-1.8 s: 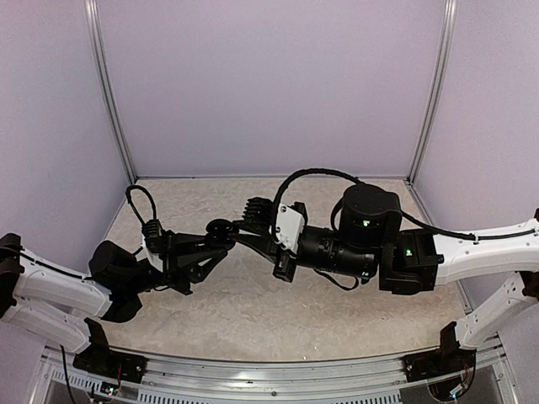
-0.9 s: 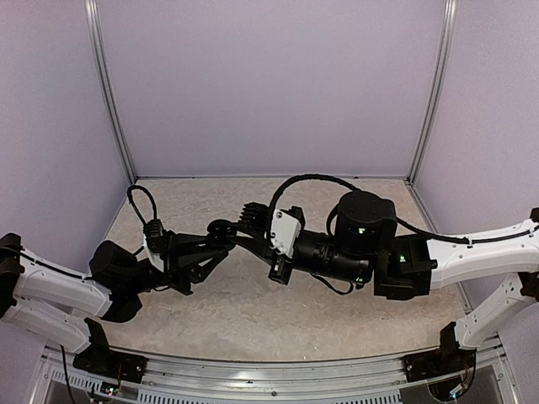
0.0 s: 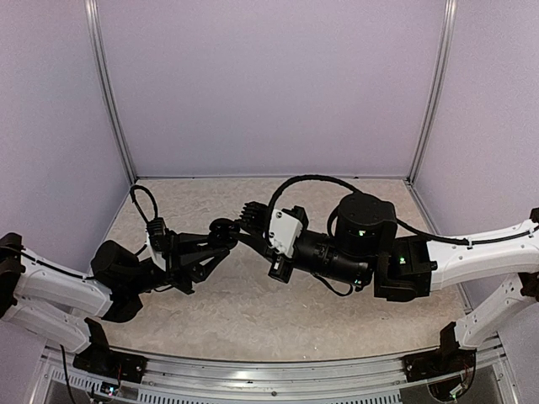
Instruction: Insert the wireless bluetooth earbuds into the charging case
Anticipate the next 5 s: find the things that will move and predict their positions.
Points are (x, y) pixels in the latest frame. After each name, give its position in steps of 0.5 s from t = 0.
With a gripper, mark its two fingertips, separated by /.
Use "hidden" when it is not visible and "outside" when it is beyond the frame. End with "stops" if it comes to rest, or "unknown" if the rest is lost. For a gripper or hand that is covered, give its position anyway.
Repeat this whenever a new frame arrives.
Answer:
black charging case: (223, 233) (224, 234) (224, 235) (222, 241) (221, 246) (220, 248) (221, 246) (221, 244) (222, 243) stops
black earbud: (232, 232) (232, 233) (233, 233) (241, 232) (243, 235) (238, 244) (232, 243) (229, 241) (228, 244) stops
robot's left gripper: (225, 239)/(226, 249) (226, 240)/(227, 250) (226, 240)/(227, 250) (226, 241)/(227, 252) (221, 252)/(222, 264) (220, 256)/(221, 268) (224, 248)/(225, 260) (224, 248)/(225, 260) stops
robot's right gripper: (234, 231)/(236, 224) (235, 231)/(237, 224) (235, 230)/(237, 224) (236, 232)/(238, 226) (245, 236)/(247, 229) (242, 252)/(243, 244) (229, 252)/(230, 245) (229, 245)/(231, 238) (228, 250)/(230, 243) (226, 253)/(228, 244) (228, 255)/(232, 241)

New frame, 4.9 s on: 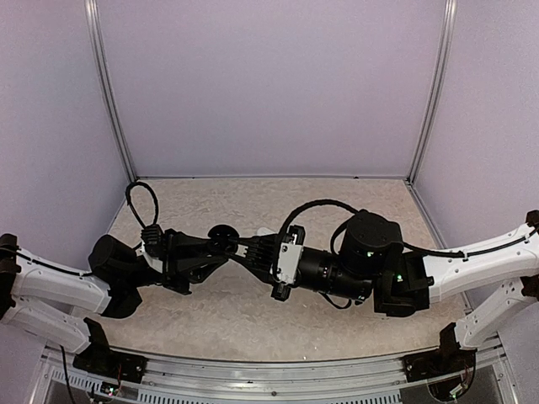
black charging case: (223, 240) (223, 238) (221, 232) (220, 228) (219, 226) (218, 225) (219, 227) (221, 231) (223, 233) stops
black earbud: (227, 245) (226, 243) (225, 237) (223, 233) (222, 231) (221, 230) (222, 232) (225, 235) (226, 238) stops
robot's left gripper: (225, 244)/(225, 256) (225, 243)/(225, 255) (223, 236)/(224, 247) (222, 231)/(223, 242) (221, 231)/(223, 242) (221, 230)/(222, 241) (221, 233)/(222, 244) (223, 235)/(224, 246) (226, 239)/(227, 250) stops
robot's right gripper: (227, 254)/(231, 242) (229, 263)/(236, 239) (229, 269)/(247, 227) (226, 256)/(254, 210) (221, 245)/(251, 204) (229, 235)/(257, 198) (232, 234)/(259, 198) (248, 229)/(272, 187) (271, 215)/(292, 185) (339, 231)/(353, 226) (342, 252)/(352, 250)

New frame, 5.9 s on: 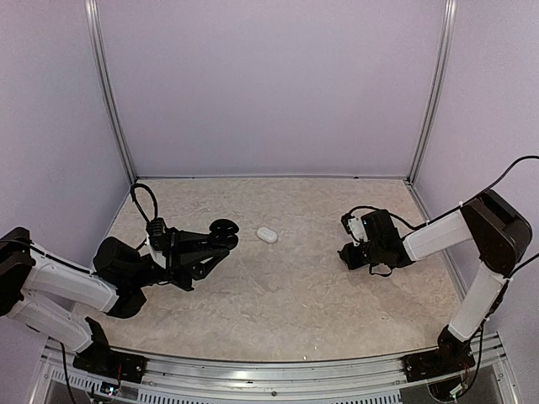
black earbud: (341, 253) (315, 268) (293, 296) (292, 307) (293, 315) (292, 322) (290, 325) hidden hidden hidden hidden
robot's right gripper: (341, 255)/(345, 253) (319, 266)/(321, 264) (291, 305)/(294, 298) (295, 311)/(297, 304) (297, 318)/(300, 306) (296, 314)/(299, 303) (278, 321)/(280, 310) (283, 326)/(285, 318) (287, 327)/(288, 320) (287, 325)/(287, 322) (275, 282)/(276, 281)

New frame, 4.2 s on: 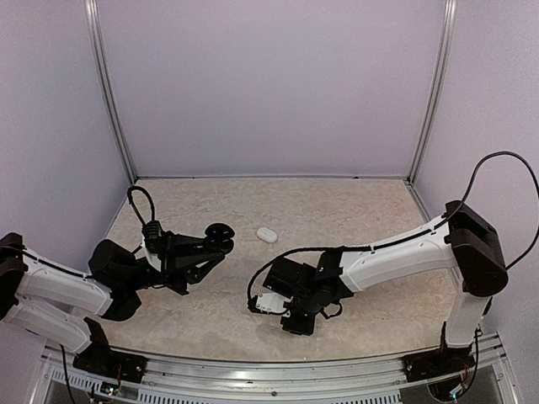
black charging case: (219, 238) (220, 237) (219, 232) (217, 229) (216, 227) (215, 228) (214, 229) (214, 229) (214, 228) (212, 218) (216, 212)
black earbud: (222, 242) (223, 241) (222, 237) (220, 233) (219, 232) (218, 232) (217, 233) (217, 233) (217, 232) (215, 222) hidden
black earbud: hidden hidden hidden hidden hidden hidden hidden hidden hidden (254, 225) (234, 199)
robot's left gripper: (221, 243)/(221, 254) (221, 241)/(222, 252) (220, 236)/(221, 246) (218, 234)/(220, 243) (217, 232)/(219, 241) (216, 233)/(217, 241) (215, 234)/(217, 242) (215, 234)/(217, 242) (215, 233)/(217, 242) (213, 223)/(215, 231) (217, 218)/(221, 226)
robot's right gripper: (287, 327)/(288, 322) (283, 316)/(283, 314) (277, 292)/(277, 291) (301, 323)/(302, 321) (308, 339)/(310, 332) (310, 338)/(313, 331) (310, 337)/(312, 330) (313, 336)/(314, 334) (280, 297)/(281, 296) (255, 224)/(255, 222) (237, 190)/(237, 190)

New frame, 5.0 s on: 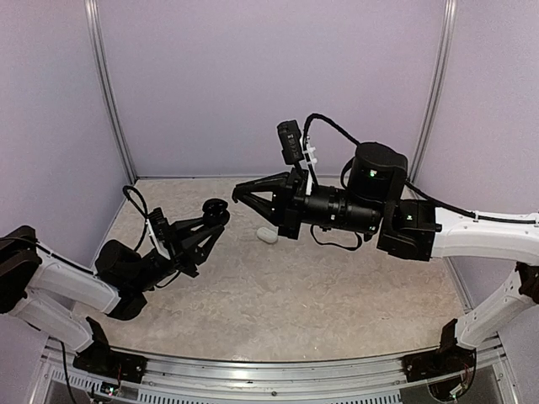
black charging case: (216, 212) (224, 213) (223, 205) (223, 205) (223, 205) (223, 205) (220, 203) (218, 201) (212, 197) (212, 210) (230, 236)
black earbud: hidden hidden hidden hidden hidden hidden hidden hidden hidden (216, 219) (234, 240)
black earbud: (235, 199) (228, 203) (234, 200) (232, 202) (231, 203) (229, 204) (228, 205) (225, 204) hidden (214, 216) (232, 236)
robot's left gripper: (217, 218)/(221, 226) (223, 217)/(229, 226) (222, 210)/(228, 218) (222, 210)/(229, 218) (222, 210)/(229, 218) (221, 209)/(228, 217) (219, 208)/(226, 216) (217, 205)/(224, 213) (211, 201)/(217, 209) (213, 214)/(216, 223) (230, 242)/(231, 253)
robot's right gripper: (237, 190)/(237, 190) (231, 195)/(231, 195) (238, 193)/(238, 193) (234, 198)/(234, 198) (234, 198)/(234, 198) (232, 199)/(232, 199) (233, 202)/(234, 202) (231, 209)/(232, 208) (246, 211)/(255, 201) (281, 120)/(305, 113) (280, 121)/(297, 126)

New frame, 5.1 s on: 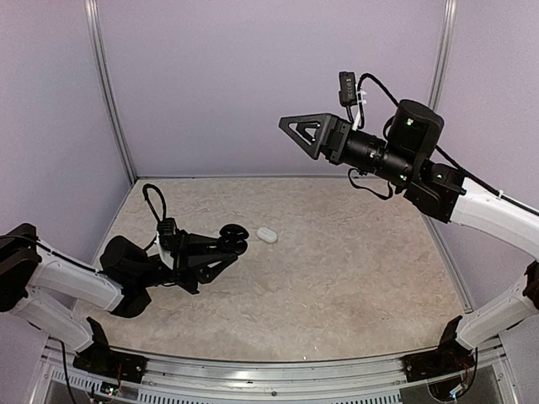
black charging case: (233, 240) (253, 260) (259, 263) (262, 263) stops
black earbud: (237, 244) (255, 266) hidden hidden hidden hidden hidden (267, 272) hidden hidden hidden
black earbud: (236, 240) (255, 261) (260, 264) hidden hidden hidden hidden (267, 267) hidden hidden hidden
robot's left gripper: (234, 245)/(235, 255) (254, 267)/(251, 277) (259, 268)/(256, 277) (262, 268)/(259, 278) stops
robot's right gripper: (282, 122)/(298, 126) (290, 184)/(302, 160) (265, 266)/(267, 224) (255, 269)/(260, 227) (253, 265)/(262, 225) (254, 261)/(266, 223) (260, 255)/(274, 219) (267, 245)/(277, 204) (265, 267)/(271, 226) stops

